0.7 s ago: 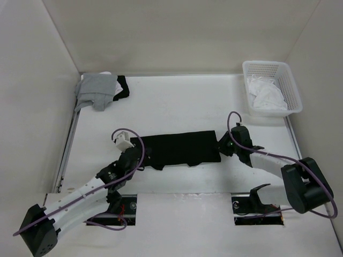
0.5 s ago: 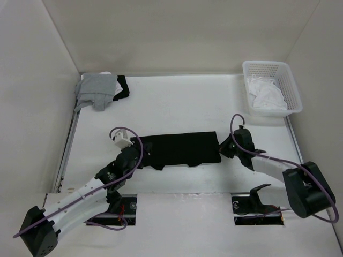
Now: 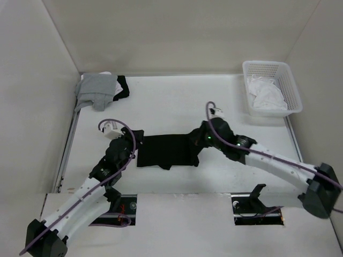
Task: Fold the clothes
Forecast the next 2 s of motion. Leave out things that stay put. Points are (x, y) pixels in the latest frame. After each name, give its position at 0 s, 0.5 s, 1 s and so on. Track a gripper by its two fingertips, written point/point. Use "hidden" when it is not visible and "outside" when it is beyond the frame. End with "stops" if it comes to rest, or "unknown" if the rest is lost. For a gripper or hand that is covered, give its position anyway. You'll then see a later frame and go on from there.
black garment: (169, 150) (159, 150) stops
robot's left gripper: (137, 133)/(142, 130) (120, 130)/(124, 126) (144, 139)/(150, 136) (129, 150)/(138, 143) (113, 141)/(126, 130)
robot's right gripper: (191, 137)/(191, 137) (141, 150)/(147, 149) (168, 146)/(168, 146) (187, 154)/(195, 154) (201, 152)/(210, 152)

